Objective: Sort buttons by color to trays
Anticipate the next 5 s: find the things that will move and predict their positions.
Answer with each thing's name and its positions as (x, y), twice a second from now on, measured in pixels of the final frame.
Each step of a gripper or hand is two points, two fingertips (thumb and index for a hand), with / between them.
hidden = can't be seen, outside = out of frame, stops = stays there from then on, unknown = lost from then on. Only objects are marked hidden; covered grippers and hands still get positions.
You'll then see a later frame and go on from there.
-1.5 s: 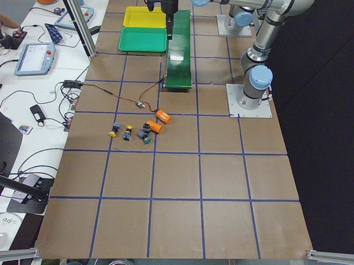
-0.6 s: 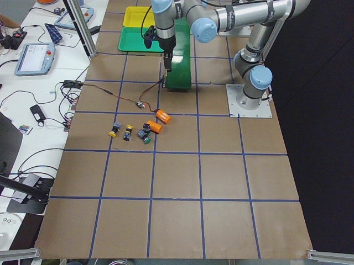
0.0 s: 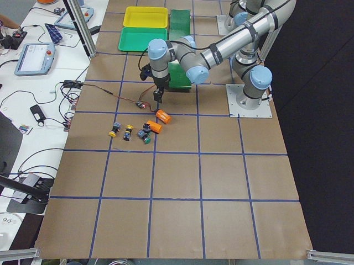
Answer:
orange cylinder: (164, 116) (164, 117) (164, 117) (165, 113) (169, 98) (173, 83) (177, 70) (177, 69) (179, 67) (181, 63) (179, 62)
robot's left gripper: (161, 101)/(167, 89) (159, 112)/(169, 101) (159, 118)/(168, 108) (161, 116)/(167, 111) (162, 95)/(168, 90) (169, 71)/(176, 69) (171, 71)/(178, 69) (162, 76)/(175, 71) (156, 103)/(168, 94) (154, 125)/(162, 114) (153, 131)/(160, 120)

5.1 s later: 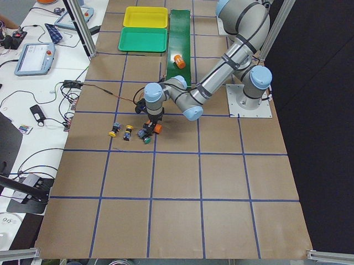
orange cylinder: (179, 61) hidden hidden hidden hidden hidden hidden (179, 48) (179, 47) (180, 45) (180, 43)
orange cylinder: (154, 127) (157, 114) (160, 102) (170, 84) (179, 68) (180, 66) (180, 67) (180, 67) (180, 65) (180, 63) (180, 61)
robot's left gripper: (153, 132)/(160, 120) (155, 129)/(159, 122) (156, 111)/(161, 105) (168, 82)/(175, 78) (177, 69)/(184, 67) (176, 72)/(183, 70) (170, 70)/(182, 67) (158, 91)/(171, 85) (145, 116)/(156, 106) (144, 128)/(151, 115) (144, 131)/(151, 118)

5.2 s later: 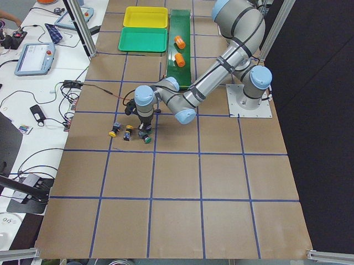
orange cylinder: (180, 43) (180, 41) (180, 39) (180, 37) (180, 36) (180, 34) (180, 33) hidden (180, 30) (180, 28) (180, 26)
orange cylinder: (180, 60) hidden hidden (180, 54) (180, 53) (180, 51) (180, 49) (180, 47) (180, 45) (180, 44) (180, 42)
green push button: (148, 127) (151, 111) (160, 93) (171, 72) (176, 66) (177, 67) (178, 67) (180, 61) (180, 58) hidden hidden
person's hand: (18, 26)/(20, 28) (18, 26)/(21, 28) (18, 25)/(21, 27) (19, 24)/(22, 26) (19, 24)/(22, 26) (19, 25)/(22, 27) (19, 25)/(22, 27) (19, 25)/(22, 27) (19, 25)/(21, 27) (10, 17)/(13, 17) (4, 13)/(8, 11)
robot's left gripper: (145, 130)/(150, 121) (147, 117)/(150, 110) (160, 83)/(162, 77) (172, 70)/(173, 64) (174, 70)/(173, 64) (177, 69)/(175, 61) (178, 66)/(176, 55) (179, 58)/(177, 47) (172, 62)/(171, 50) (160, 99)/(162, 87) (142, 126)/(150, 113)

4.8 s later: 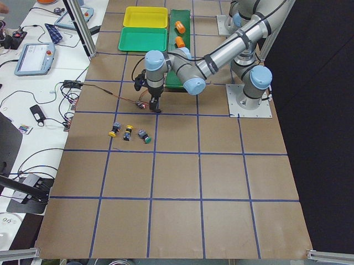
orange cylinder: (180, 27) (180, 25) (180, 23) (180, 22) (180, 20) (180, 19) (180, 17) (180, 16) (180, 14) stops
orange cylinder: (180, 43) (180, 41) (180, 39) hidden hidden hidden hidden hidden hidden hidden (180, 26)
green push button: hidden (181, 52) (181, 51) hidden hidden hidden hidden hidden hidden hidden (181, 37)
green push button: (144, 136) (144, 136) (145, 135) (152, 121) (165, 95) (176, 70) hidden hidden hidden hidden (179, 59)
person's hand: (4, 13)/(8, 11) outside outside outside outside (2, 19)/(7, 16) (5, 25)/(10, 23) (7, 31)/(13, 30) (8, 32)/(14, 31) stops
robot's left gripper: (149, 118)/(154, 106) (138, 134)/(148, 123) (141, 138)/(150, 128) (146, 129)/(149, 123) (164, 94)/(165, 89) (176, 74)/(176, 69) (175, 69)/(174, 62) (159, 83)/(159, 71) (136, 118)/(136, 104) (126, 134)/(127, 120) (128, 138)/(130, 124)
robot's right gripper: outside outside outside outside outside outside outside outside outside (181, 0)/outside (177, 5)/(189, 3)

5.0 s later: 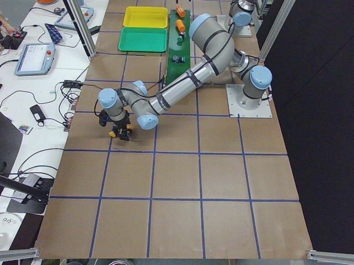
orange cylinder: (180, 12) (181, 10) (181, 9) hidden hidden hidden hidden hidden hidden (171, 6) (171, 6)
orange cylinder: (180, 26) (180, 25) (180, 23) (181, 22) (181, 21) hidden hidden hidden hidden (181, 13) (181, 12)
green push button: (181, 38) (181, 36) (181, 35) hidden hidden hidden hidden hidden hidden (149, 28) (147, 33)
green push button: (179, 59) (179, 58) (179, 56) (179, 54) (179, 54) hidden hidden hidden hidden (179, 44) (179, 43)
yellow push button: (128, 132) (131, 121) (134, 109) (146, 88) (160, 69) (168, 66) (177, 64) (179, 62) (179, 60) (179, 58) (180, 57)
robot's left gripper: (127, 138)/(129, 124) (128, 138)/(131, 126) (137, 113)/(139, 101) (162, 75)/(161, 65) (176, 70)/(176, 61) (175, 69)/(175, 58) (163, 68)/(163, 56) (138, 99)/(140, 86) (111, 123)/(119, 111) (108, 134)/(116, 122) (111, 134)/(119, 122)
robot's right gripper: (178, 5)/(189, 3) (176, 10)/(188, 8) (175, 17)/(186, 15) (174, 24)/(186, 21) (175, 28)/(186, 24) (176, 29)/(186, 25) (179, 29)/(183, 27) (171, 21)/(175, 20) (155, 20)/(159, 19) (146, 25)/(152, 24) (150, 16)/(160, 13)

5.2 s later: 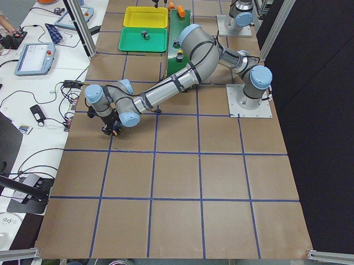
orange cylinder: (181, 11) (181, 10) (181, 9) (181, 7) (180, 6) (179, 5) hidden hidden hidden (176, 4) (176, 4)
green push button: (179, 42) hidden hidden hidden hidden hidden hidden (179, 32) (168, 35) (155, 38) (150, 41)
yellow push button: (180, 56) (180, 55) (180, 53) (180, 52) hidden hidden (180, 47) (180, 45) (180, 43) (180, 42) (180, 40)
yellow push button: (116, 129) (135, 106) (154, 83) (170, 66) (173, 66) (177, 66) (180, 65) (180, 63) (180, 61) (180, 60) (180, 58)
robot's left gripper: (114, 134)/(120, 124) (124, 115)/(128, 104) (151, 73)/(153, 63) (172, 71)/(172, 62) (175, 71)/(175, 62) (175, 68)/(174, 59) (174, 57)/(173, 46) (171, 45)/(171, 34) (167, 42)/(167, 30) stops
robot's right gripper: (157, 9)/(165, 5) (165, 9)/(172, 3) (172, 16)/(175, 9) (174, 21)/(175, 14) (175, 27)/(175, 20) (176, 32)/(176, 25) (177, 35)/(177, 28) (177, 35)/(178, 32) (171, 30)/(171, 27) (153, 31)/(153, 28) (146, 33)/(148, 27)

